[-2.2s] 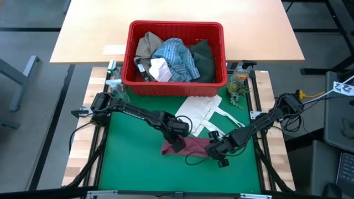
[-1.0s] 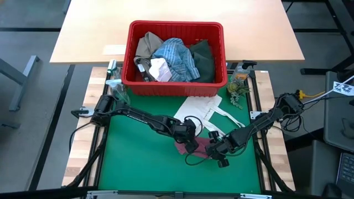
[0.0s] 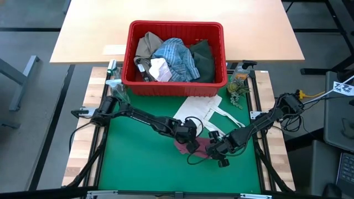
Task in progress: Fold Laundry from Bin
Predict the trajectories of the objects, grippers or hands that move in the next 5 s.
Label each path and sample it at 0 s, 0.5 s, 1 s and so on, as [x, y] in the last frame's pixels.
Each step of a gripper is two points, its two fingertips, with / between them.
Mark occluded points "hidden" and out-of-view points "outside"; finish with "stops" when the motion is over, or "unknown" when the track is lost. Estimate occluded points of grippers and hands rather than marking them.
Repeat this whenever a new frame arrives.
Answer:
robot's left gripper: [193, 138]/[194, 138] [196, 135]/[199, 139] [197, 135]/[198, 139] [184, 142]/[185, 147] [184, 145]/[185, 149] [184, 143]/[185, 147] [183, 139]/[184, 144] [183, 140]/[184, 144] [183, 140]/[184, 144] [183, 141]/[185, 145] [181, 143]/[183, 147]
robot's right gripper: [214, 160]/[212, 154] [215, 159]/[213, 153] [214, 157]/[211, 151] [197, 151]/[195, 145] [198, 150]/[196, 144] [202, 151]/[200, 145] [217, 160]/[213, 155] [217, 158]/[213, 153] [217, 158]/[216, 157] [222, 166]/[222, 165] [200, 157]/[200, 156]

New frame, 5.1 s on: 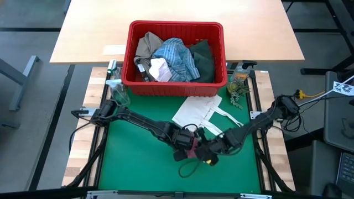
maroon cloth: [191, 146] [184, 142] [180, 141] stops
robot's left gripper: [179, 143]/[180, 147] [172, 142]/[174, 147] [168, 147]/[170, 152] [167, 147]/[169, 152] [166, 149]/[168, 154] [166, 139]/[168, 143] [156, 135]/[158, 140] [161, 138]/[163, 143] [164, 136]/[165, 141] [172, 135]/[173, 139] [170, 129]/[171, 133]
robot's right gripper: [197, 154]/[197, 154] [188, 147]/[188, 147] [182, 140]/[182, 140] [181, 136]/[181, 136] [182, 131]/[182, 131] [183, 136]/[183, 136] [185, 132]/[185, 132] [184, 130]/[184, 130] [185, 123]/[183, 118] [193, 123]/[192, 117] [199, 139]/[199, 133]

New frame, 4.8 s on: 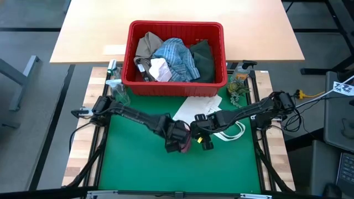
robot's left gripper: [172, 130]/[173, 135] [166, 124]/[166, 128] [160, 116]/[159, 118] [168, 116]/[169, 117] [174, 123]/[174, 124] [176, 127]/[177, 131] [176, 132]/[178, 136] [177, 133]/[178, 135] [178, 134]/[179, 134] [179, 133]/[179, 133] [180, 131]/[180, 131]
robot's right gripper: [198, 139]/[196, 133] [204, 135]/[204, 129] [217, 129]/[216, 123] [209, 132]/[209, 127] [196, 136]/[196, 131] [189, 138]/[190, 133] [188, 138]/[189, 133] [187, 140]/[188, 135] [187, 140]/[188, 137] [188, 140]/[188, 140] [189, 137]/[189, 137]

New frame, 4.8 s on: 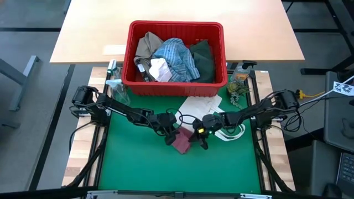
robot's left gripper: [179, 133]/[179, 133] [178, 125]/[178, 125] [177, 126]/[178, 127] [176, 125]/[178, 128] [176, 121]/[178, 124] [175, 136]/[176, 140] [174, 138]/[174, 142] [173, 139]/[174, 143] [182, 134]/[183, 138] [185, 130]/[186, 134] [185, 135]/[185, 140]
robot's right gripper: [188, 141]/[188, 141] [191, 130]/[191, 130] [191, 128]/[192, 127] [191, 129]/[192, 126] [192, 128]/[193, 125] [189, 140]/[189, 136] [189, 143]/[189, 140] [189, 145]/[190, 141] [189, 144]/[189, 140] [193, 136]/[193, 132] [195, 134]/[194, 129]

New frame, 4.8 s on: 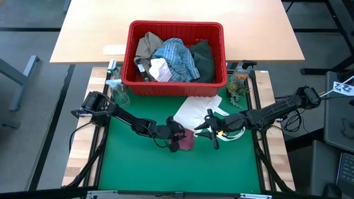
maroon cloth: [183, 139] [177, 138] [166, 128] [161, 112] [159, 109] stops
small white cloth: [160, 70] [160, 70] [160, 70] [160, 70] [160, 70] [160, 70] [160, 70] [161, 70] [161, 71] [165, 70] [173, 66]
robot's left gripper: [186, 132]/[187, 137] [178, 137]/[179, 141] [163, 126]/[165, 130] [159, 107]/[162, 110] [165, 106]/[168, 110] [159, 66]/[163, 69] [154, 56]/[158, 58] [157, 62]/[162, 65] [161, 66]/[165, 69] [162, 68]/[164, 69] [173, 61]/[173, 61]

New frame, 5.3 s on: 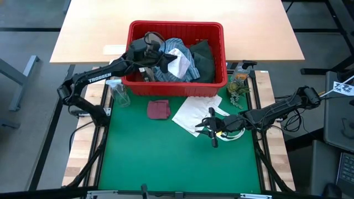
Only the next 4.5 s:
small white cloth: [178, 63] [184, 72] [189, 81] [191, 87] [191, 91] [192, 96] [192, 97] [192, 100] [192, 101] [194, 110]
robot's left gripper: [178, 57]/[178, 57] [185, 67]/[185, 67] [187, 75]/[187, 75] [188, 80]/[188, 80] [188, 85]/[188, 85] [189, 90]/[189, 90] [189, 91]/[189, 91] [189, 94]/[189, 94] [190, 96]/[190, 96] [186, 89]/[187, 93]
robot's right gripper: [195, 131]/[195, 126] [199, 109]/[201, 104] [201, 102]/[202, 98] [200, 102]/[202, 97] [198, 106]/[200, 102] [196, 115]/[197, 110] [196, 114]/[197, 110] [195, 115]/[195, 111] [196, 114]/[196, 114] [198, 111]/[198, 111]

